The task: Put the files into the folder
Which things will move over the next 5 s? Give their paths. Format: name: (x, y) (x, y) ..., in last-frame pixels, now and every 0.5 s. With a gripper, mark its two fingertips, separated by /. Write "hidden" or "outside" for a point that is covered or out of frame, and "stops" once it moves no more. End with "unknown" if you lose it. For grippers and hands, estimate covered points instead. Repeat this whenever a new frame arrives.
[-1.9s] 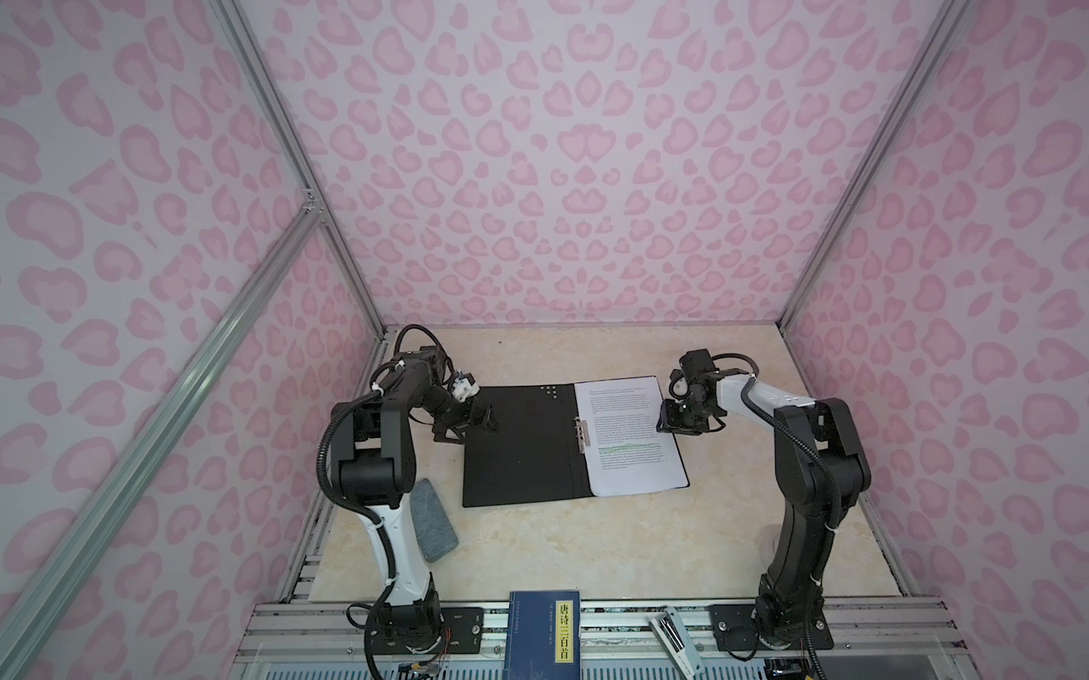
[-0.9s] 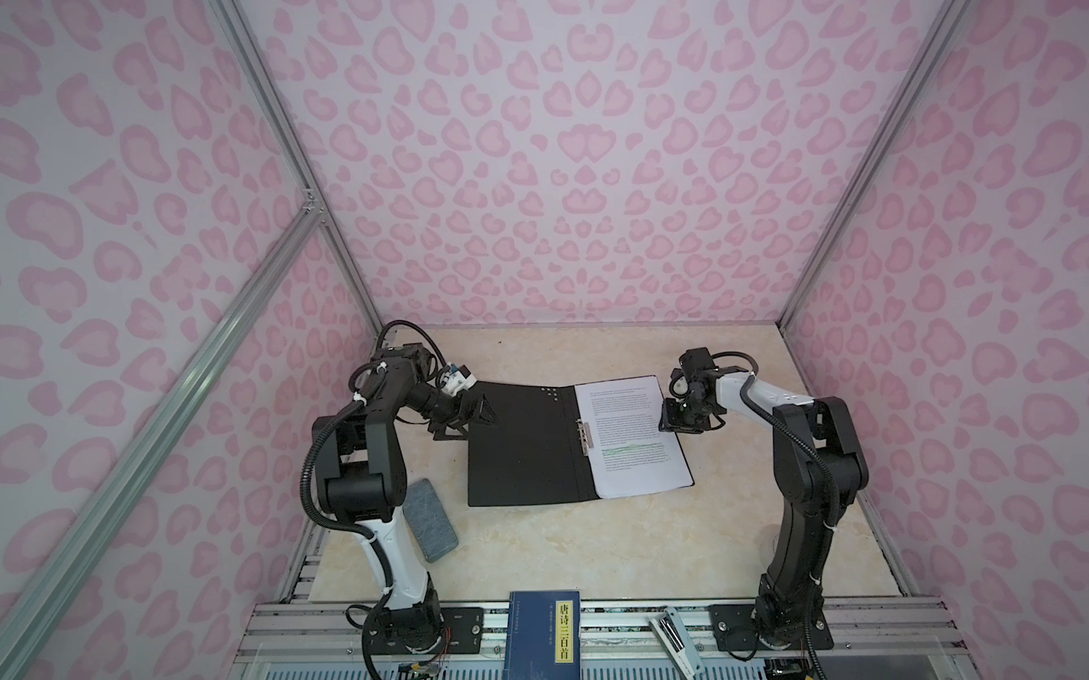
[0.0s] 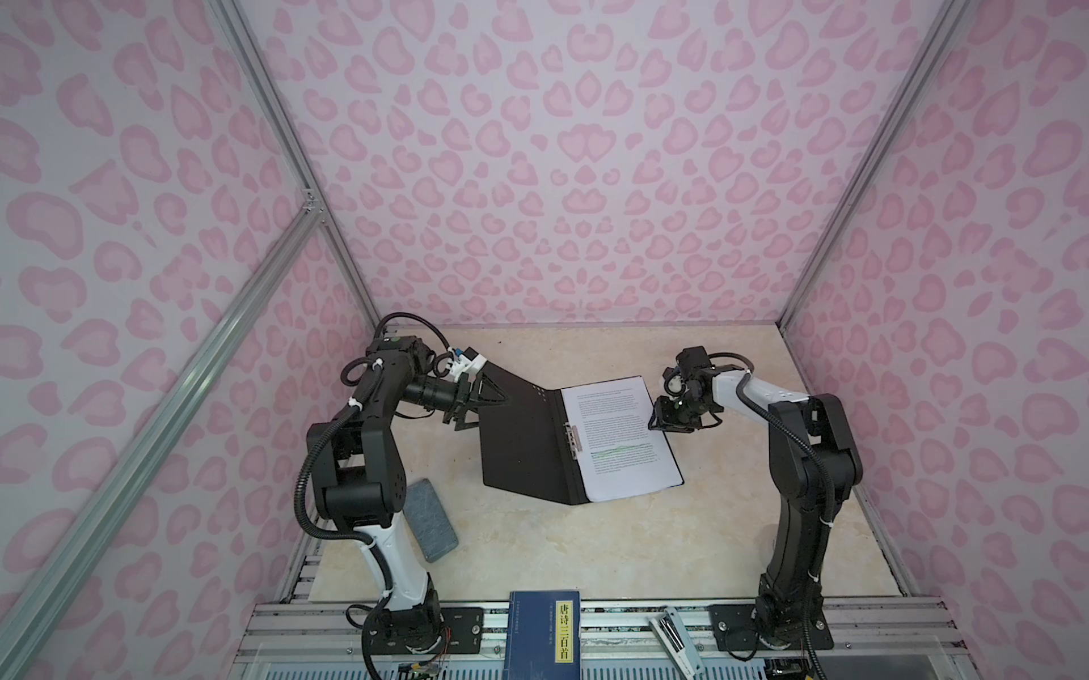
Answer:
blue folder with black interior: (575, 437) (578, 435) (593, 437) (607, 439) (613, 438) (611, 436) (611, 435) (609, 432) (606, 427) (608, 430) (596, 432)
robot's left gripper: (494, 421)/(511, 401) (495, 411)/(510, 392) (514, 402)/(530, 385) (540, 393)/(560, 380) (555, 383)/(577, 371) (565, 375)/(588, 364) (569, 376)/(592, 365) (578, 376)/(603, 367) (580, 376)/(606, 369) (533, 370)/(558, 363) (503, 394)/(528, 389)
robot's right gripper: (649, 430)/(663, 432) (649, 430)/(663, 433) (650, 429)/(663, 432) (653, 429)/(667, 433) (657, 410)/(670, 415) (619, 407)/(627, 413) (604, 399)/(610, 405) (599, 401)/(604, 407) (604, 418)/(612, 422) (618, 438)/(623, 440) (619, 448)/(620, 448)

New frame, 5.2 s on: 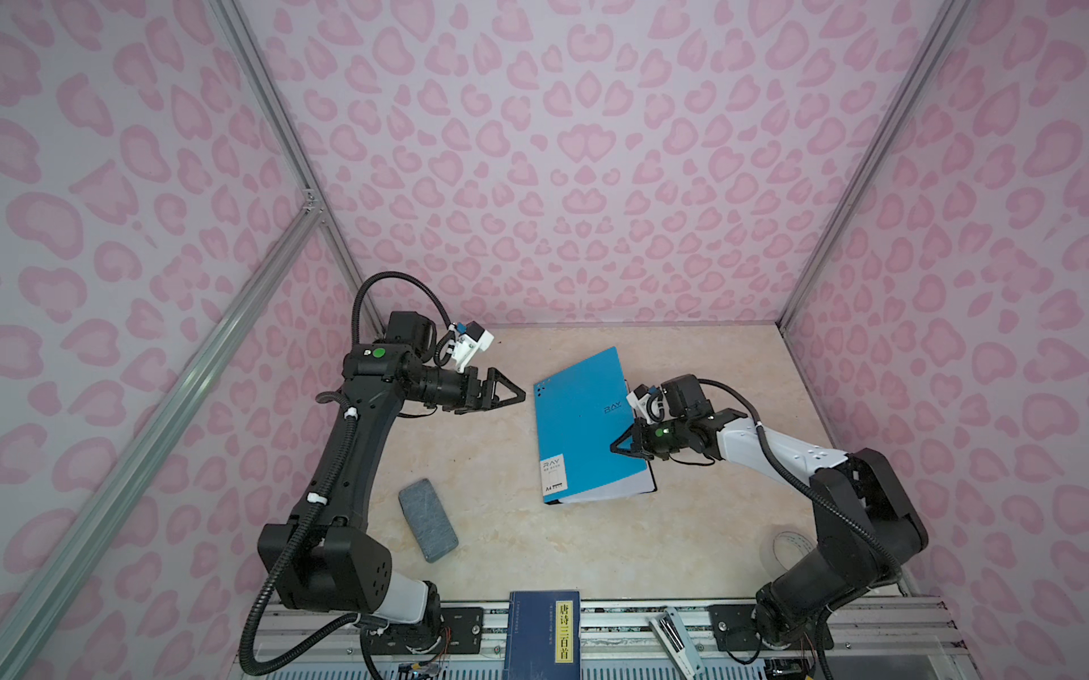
robot's left gripper: (499, 401)/(524, 396) (487, 407)/(514, 403) (481, 410)/(511, 403) (477, 408)/(508, 401) (475, 406)/(507, 400) (473, 406)/(506, 399) (410, 412)/(453, 404) (408, 428)/(450, 421) (417, 427)/(457, 423) (423, 413)/(463, 412) (422, 415)/(463, 413)
robot's right gripper: (612, 449)/(612, 449) (587, 446)/(588, 446) (589, 460)/(599, 463) (604, 459)/(619, 462) (612, 460)/(632, 463) (645, 442)/(666, 445) (690, 413)/(734, 413) (726, 429)/(772, 436) (737, 428)/(783, 438) (721, 407)/(764, 413) (715, 410)/(758, 413)

